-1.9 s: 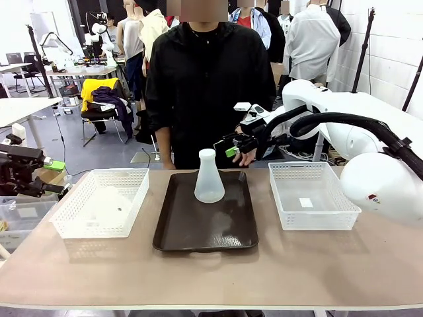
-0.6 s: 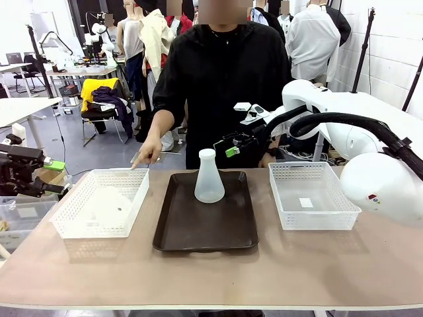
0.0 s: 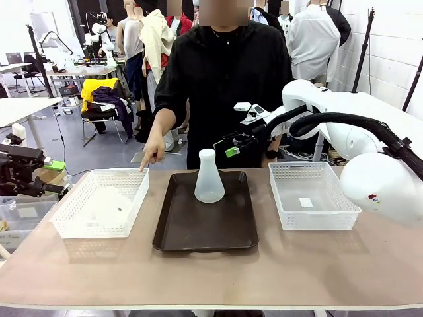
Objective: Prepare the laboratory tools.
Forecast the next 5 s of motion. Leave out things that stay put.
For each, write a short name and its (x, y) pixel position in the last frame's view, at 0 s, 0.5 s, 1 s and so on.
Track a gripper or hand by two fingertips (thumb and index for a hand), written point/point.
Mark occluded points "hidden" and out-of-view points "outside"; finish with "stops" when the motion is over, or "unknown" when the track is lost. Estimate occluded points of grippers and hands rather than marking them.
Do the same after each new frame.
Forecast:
hand on the right: (262, 167)/(266, 174) (264, 167)/(268, 175) (256, 168)/(261, 176) (251, 168)/(256, 177) (250, 168)/(254, 177) stops
robot's left gripper: (64, 169)/(63, 190) (64, 169)/(63, 190) (64, 169)/(63, 190) (63, 169)/(63, 190) (78, 160)/(72, 178) (104, 162)/(81, 176) (112, 166)/(87, 182) (113, 165)/(89, 181) (114, 175)/(86, 189) (119, 180)/(90, 189) (120, 182)/(93, 192)
robot's right gripper: (215, 149)/(226, 154) (215, 149)/(226, 154) (222, 144)/(233, 150) (246, 133)/(254, 139) (254, 126)/(260, 131) stops

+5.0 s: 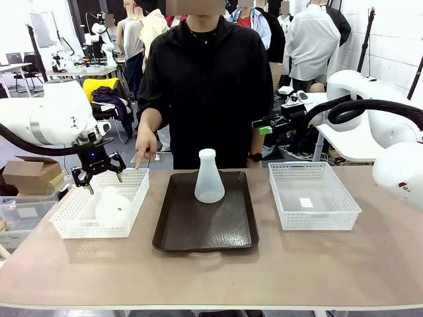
robot's left gripper: (120, 182)/(93, 192) (122, 185)/(96, 196) (123, 188)/(97, 197) (123, 192)/(97, 201) (123, 194)/(97, 203) (121, 195)/(101, 202) (118, 198)/(104, 202) stops

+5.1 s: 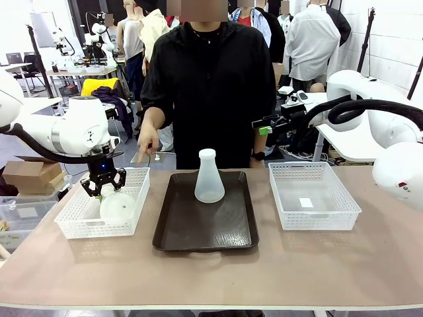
translucent plastic conical flask: (116, 205) (116, 205) (116, 205) (116, 205) (109, 190) (103, 167) (124, 153) (130, 153) (154, 139) (188, 169) (195, 181)
hand on the left: (149, 153)/(139, 163) (186, 159)/(186, 173) (190, 157)/(190, 169) (186, 156)/(185, 168) (182, 155)/(182, 168) stops
hand on the right: (250, 168)/(254, 176) (261, 166)/(265, 175) (263, 166)/(267, 174) (260, 166)/(264, 174) (253, 167)/(257, 176) (252, 167)/(256, 176) stops
robot's left gripper: (117, 198)/(103, 203) (117, 198)/(103, 203) (117, 198)/(103, 203) (117, 198)/(103, 203) (114, 182)/(99, 187) (116, 147)/(101, 150) (146, 129)/(134, 131) (148, 130)/(136, 131) (178, 118)/(170, 116) (203, 147)/(201, 141) (217, 157)/(216, 151)

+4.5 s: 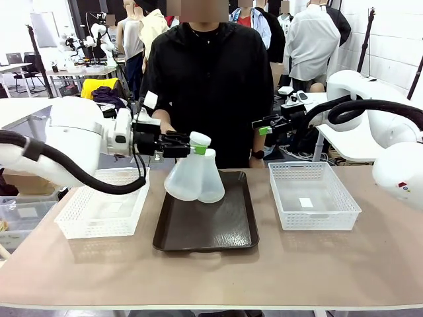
translucent plastic conical flask: (188, 169) (195, 181) (201, 193) (204, 195) (208, 197) (207, 200) (206, 202) stops
robot's left gripper: (203, 147)/(201, 141) (217, 157)/(216, 151) (216, 173)/(216, 166) (214, 176)/(214, 169) (221, 179)/(218, 172) (221, 181)/(218, 173) (214, 185)/(210, 172) (205, 194)/(203, 180) (202, 199)/(199, 186) stops

